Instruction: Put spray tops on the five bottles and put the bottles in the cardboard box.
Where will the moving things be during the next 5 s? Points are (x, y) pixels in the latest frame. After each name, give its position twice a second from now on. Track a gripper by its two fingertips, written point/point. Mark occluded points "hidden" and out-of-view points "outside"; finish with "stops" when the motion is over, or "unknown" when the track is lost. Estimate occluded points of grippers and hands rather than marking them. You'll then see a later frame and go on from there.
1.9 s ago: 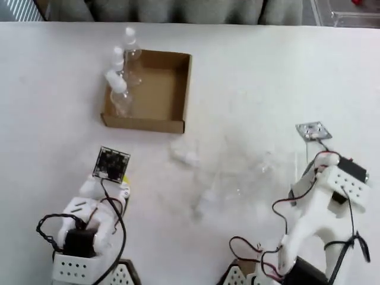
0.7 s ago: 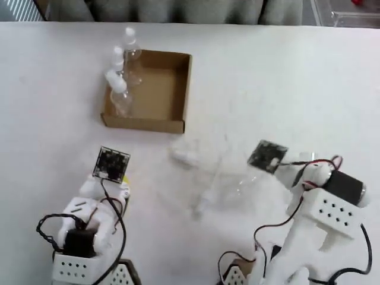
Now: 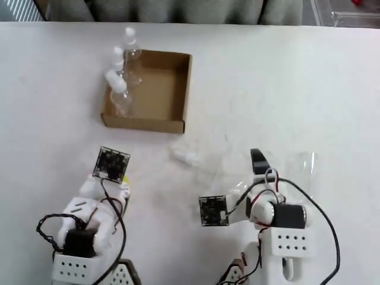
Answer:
clear plastic bottle: (248, 180) hidden hidden hidden (335, 182) (341, 184) (344, 184) (347, 185) (347, 185) hidden hidden
right gripper: (258, 193)/(254, 149) (264, 191)/(266, 156) (270, 190)/(279, 163) (290, 190)/(306, 171) (322, 191)/(348, 178) (326, 190)/(352, 179) (327, 192)/(355, 178) (328, 194)/(359, 177) (319, 210)/(347, 191) (300, 207)/(327, 194) (278, 187)/(305, 174)

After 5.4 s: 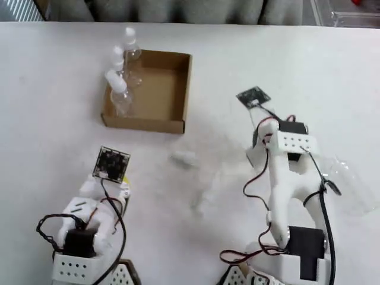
right gripper: (261, 171)/(289, 158) (272, 176)/(286, 152) (290, 189)/(286, 159) (284, 190)/(283, 165) (284, 186)/(303, 166) (295, 191)/(320, 179) (303, 195)/(330, 188) (302, 188)/(328, 181) (283, 188)/(308, 177) (282, 193)/(306, 179) (296, 195)/(320, 182)

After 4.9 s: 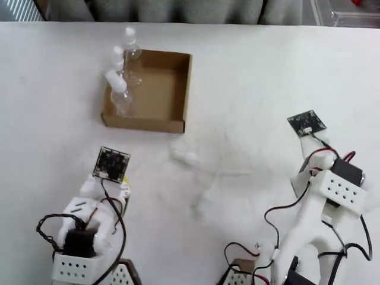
left gripper: (119, 175)/(125, 176) (119, 175)/(125, 176) (119, 175)/(125, 176) (119, 175)/(125, 176) (119, 175)/(125, 176) (119, 175)/(125, 176) (122, 170)/(128, 172) (132, 160)/(138, 162) (161, 150)/(167, 153) (182, 147)/(203, 149) (179, 146)/(205, 146)
right gripper: (297, 195)/(321, 182) (293, 197)/(318, 184) (295, 199)/(318, 184) (298, 202)/(319, 185) (300, 202)/(320, 184) (299, 195)/(321, 182) (290, 188)/(316, 180) (269, 181)/(301, 178) (262, 177)/(296, 176) stops

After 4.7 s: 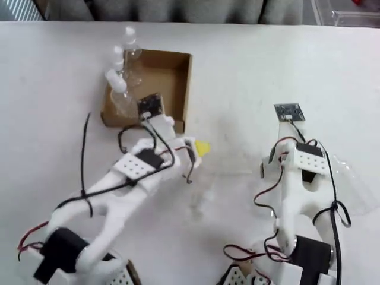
clear plastic bottle: hidden hidden hidden hidden (285, 164) (275, 146) (246, 120) (218, 122) (195, 137) (179, 149) (173, 162)
white spray top with tube: (195, 160) (193, 163) (190, 166) (180, 168) (163, 165) (147, 159) (143, 152) (133, 119) (119, 78) (123, 59) (135, 71)
white spray top with tube: (205, 196) (205, 196) (202, 205) (192, 231) stops
left gripper: (181, 144)/(210, 146) (178, 148)/(202, 146) (176, 151)/(196, 147) (171, 147)/(187, 146) (152, 140)/(168, 138) (136, 133)/(152, 131) (128, 126)/(144, 124) (114, 93)/(133, 91) (94, 52)/(117, 48) (96, 30)/(121, 27) (119, 41)/(143, 43)
right gripper: (262, 176)/(297, 176) (262, 178)/(296, 177) (261, 179)/(296, 178) (263, 176)/(296, 174) (266, 159)/(299, 158) (259, 132)/(291, 131) (234, 104)/(266, 104) (204, 108)/(236, 104) (178, 129)/(208, 119) (159, 146)/(185, 131) (152, 161)/(173, 142)

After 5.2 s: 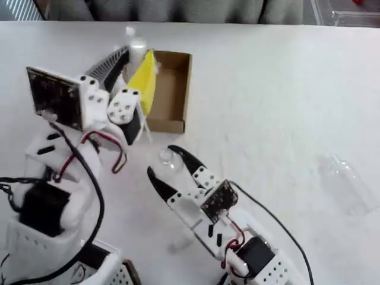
clear plastic bottle: (170, 167) (165, 170) (164, 170) (164, 170) (164, 170) (164, 171) (164, 173) (164, 171) (169, 168) (180, 162) (180, 148)
white spray top with tube: (140, 76) (137, 83) (141, 101) (148, 119) (154, 137) (160, 153) (157, 157) (159, 155) (166, 149) (174, 141) (176, 125)
left gripper: (128, 46)/(151, 49) (122, 52)/(146, 55) (130, 74)/(154, 78) (137, 97)/(159, 101) (144, 120)/(165, 124) (153, 139)/(172, 146) (147, 143)/(166, 149) (149, 145)/(177, 158) (145, 153)/(181, 175) (130, 164)/(148, 173) (135, 167)/(143, 171)
right gripper: (149, 167)/(169, 146) (146, 172)/(164, 151) (145, 173)/(163, 152) (145, 173)/(163, 152) (145, 173)/(163, 152) (143, 174)/(163, 152) (144, 175)/(164, 154) (144, 174)/(164, 152) (150, 168)/(169, 147) (159, 159)/(182, 140) (160, 143)/(185, 126)

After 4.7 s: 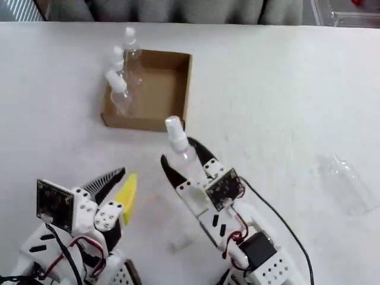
clear plastic bottle: (184, 159) (178, 141) (172, 123) (166, 113) (162, 114) (158, 115) (166, 112) (177, 108) (188, 104) (193, 97) (204, 90)
white spray top with tube: (178, 137) (174, 116) (171, 96) (168, 84) (166, 85) (164, 86) (175, 88) (191, 89) (206, 90) (211, 82) (222, 76)
left gripper: (125, 168)/(134, 173) (142, 166)/(149, 170) (159, 163)/(164, 167) (167, 160)/(171, 164) (162, 156)/(167, 162) (156, 152)/(162, 159) (134, 150)/(140, 155) (108, 149)/(112, 152) (81, 148)/(85, 149) (66, 144)/(69, 145) (55, 136)/(59, 135)
right gripper: (163, 155)/(186, 137) (157, 135)/(184, 119) (151, 114)/(182, 101) (146, 103)/(180, 90) (143, 104)/(178, 92) (140, 105)/(175, 94) (151, 102)/(185, 94) (165, 98)/(197, 93) (179, 95)/(210, 93) (186, 85)/(216, 86) (196, 77)/(226, 81)

